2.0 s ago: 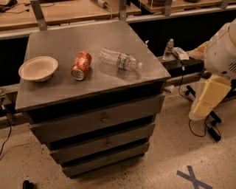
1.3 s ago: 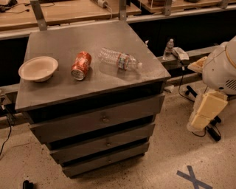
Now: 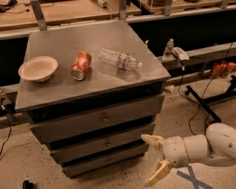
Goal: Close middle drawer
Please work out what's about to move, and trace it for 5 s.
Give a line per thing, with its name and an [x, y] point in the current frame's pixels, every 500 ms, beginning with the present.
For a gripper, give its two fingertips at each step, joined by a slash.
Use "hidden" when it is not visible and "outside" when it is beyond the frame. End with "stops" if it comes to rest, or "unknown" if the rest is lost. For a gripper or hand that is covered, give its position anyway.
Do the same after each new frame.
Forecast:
robot gripper: [142, 136]/[146, 185] [138, 137]/[141, 184] [132, 133]/[133, 176] [129, 135]/[133, 178] [127, 137]/[133, 179] [126, 138]/[134, 179] [129, 133]/[136, 172] [131, 127]/[137, 164] [131, 123]/[137, 158] [131, 122]/[135, 151] [131, 124]/[132, 144]

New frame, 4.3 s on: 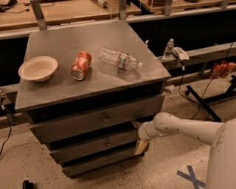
gray wooden drawer: [103, 140] [103, 140] [104, 142] [105, 146] stops
robot gripper: [131, 121]/[136, 154] [131, 123]/[133, 146] [131, 129]/[132, 146] [132, 137]/[133, 150] [135, 140]/[140, 162] [139, 141]/[146, 174] [139, 143]/[147, 174] [136, 138]/[143, 167] [133, 135]/[139, 162] stops

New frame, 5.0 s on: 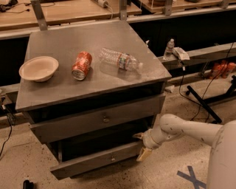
gray wooden drawer: [105, 147] [106, 149] [107, 152] [107, 152] [107, 153] [107, 153] [107, 153] [107, 153] [107, 154] stops
robot gripper: [133, 136]/[138, 161] [136, 141]/[142, 166] [138, 147]/[146, 172] [137, 143]/[143, 165] [136, 140]/[141, 157] [135, 137]/[138, 149] [133, 136]/[134, 138] [133, 141]/[134, 144] [132, 146]/[133, 148] [132, 149]/[133, 152] [132, 149]/[133, 152]

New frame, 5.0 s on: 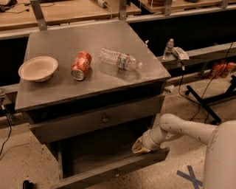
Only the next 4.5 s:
gray wooden drawer: [108, 155] [108, 155] [108, 155] [108, 156] [108, 157] [109, 159] [110, 161] stops
robot gripper: [132, 149]/[133, 152] [129, 148]/[131, 151] [127, 147]/[128, 150] [126, 149]/[128, 152] [128, 154]/[129, 157] [130, 158]/[131, 160] [132, 161]/[133, 164] [134, 158]/[135, 161] [135, 151]/[136, 154] [137, 149]/[138, 152]

